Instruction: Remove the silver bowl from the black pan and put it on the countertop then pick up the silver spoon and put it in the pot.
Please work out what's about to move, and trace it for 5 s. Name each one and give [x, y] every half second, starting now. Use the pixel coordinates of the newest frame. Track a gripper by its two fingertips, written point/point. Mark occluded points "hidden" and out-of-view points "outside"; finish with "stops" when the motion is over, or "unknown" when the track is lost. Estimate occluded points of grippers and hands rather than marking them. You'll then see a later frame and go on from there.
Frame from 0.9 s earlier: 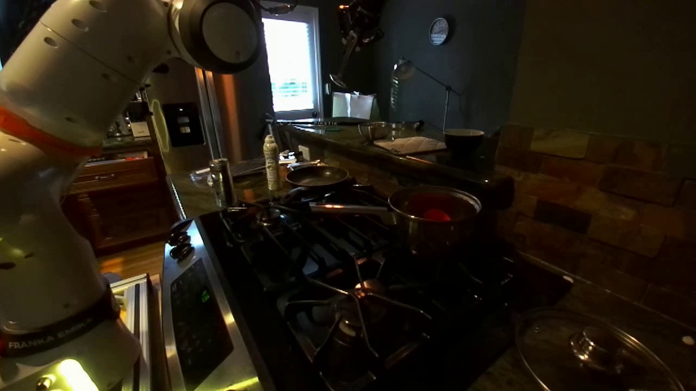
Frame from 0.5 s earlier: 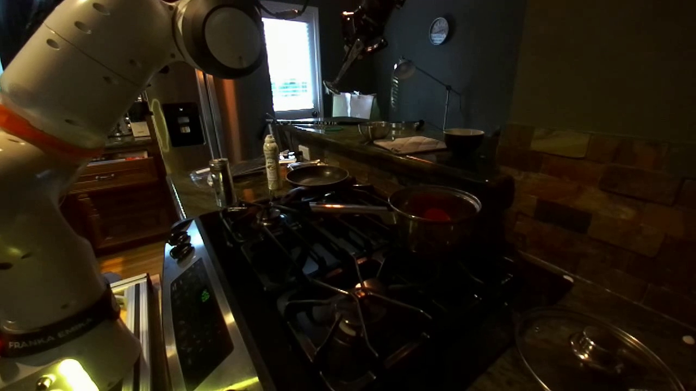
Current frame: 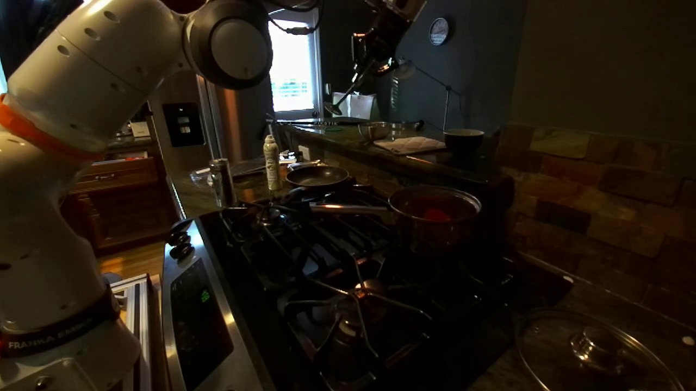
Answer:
silver serving spoon: [357, 86] [366, 87] [371, 106] [401, 88] [426, 75] [469, 70] [480, 88] [483, 110] [486, 133] [483, 145] [480, 149]
gripper: [355, 84]/[360, 87] [366, 87]/[371, 89] [372, 103]/[377, 106] [404, 80]/[411, 84] [430, 67]/[438, 70] [471, 67]/[480, 68] [477, 75]/[486, 76] [490, 107]/[500, 108] [489, 130]/[498, 133] [483, 142]/[492, 145] [477, 146]/[485, 148]

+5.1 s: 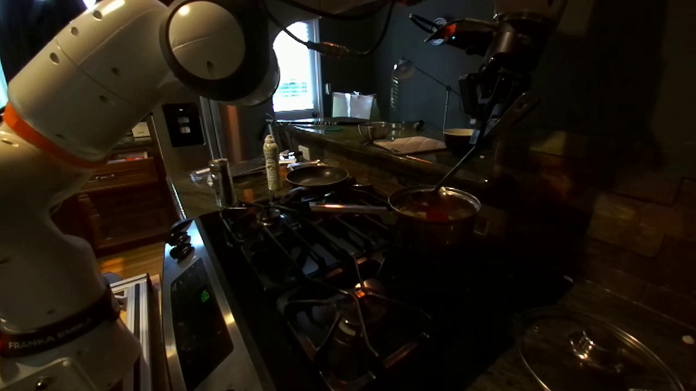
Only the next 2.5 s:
silver serving spoon: [480, 150] [472, 161] [478, 207] [477, 215] stops
gripper: [477, 146]/[485, 149] [474, 156]/[482, 159] [471, 161]/[483, 165] [460, 151]/[498, 163] [437, 96]/[487, 119] [406, 14]/[463, 37]

